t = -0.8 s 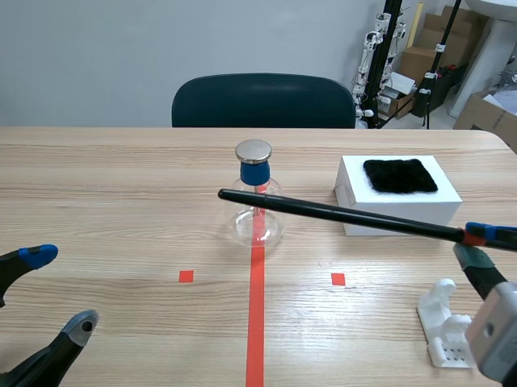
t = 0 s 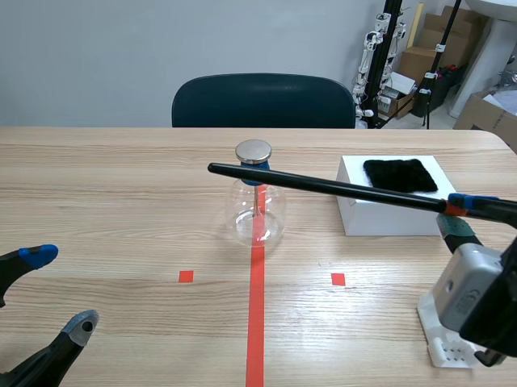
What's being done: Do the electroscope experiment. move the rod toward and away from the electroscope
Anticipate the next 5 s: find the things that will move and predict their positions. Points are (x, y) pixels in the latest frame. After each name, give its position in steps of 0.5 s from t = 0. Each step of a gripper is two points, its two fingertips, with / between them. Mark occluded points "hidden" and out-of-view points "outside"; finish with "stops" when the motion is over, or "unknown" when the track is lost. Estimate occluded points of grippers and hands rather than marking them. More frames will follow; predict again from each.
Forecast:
black rod with red tape: (340, 189) (364, 161) (462, 78) (439, 41) (409, 55) (385, 79) (361, 103) (370, 91) (362, 125) (319, 242) (294, 272)
robot's right gripper: (452, 215)/(460, 203) (475, 190)/(484, 177) outside outside (462, 101)/(465, 90) (447, 99)/(449, 88) (440, 102)/(442, 91) (493, 70)/(502, 55) (497, 161)/(508, 145) (463, 269)/(470, 254) (427, 289)/(434, 274)

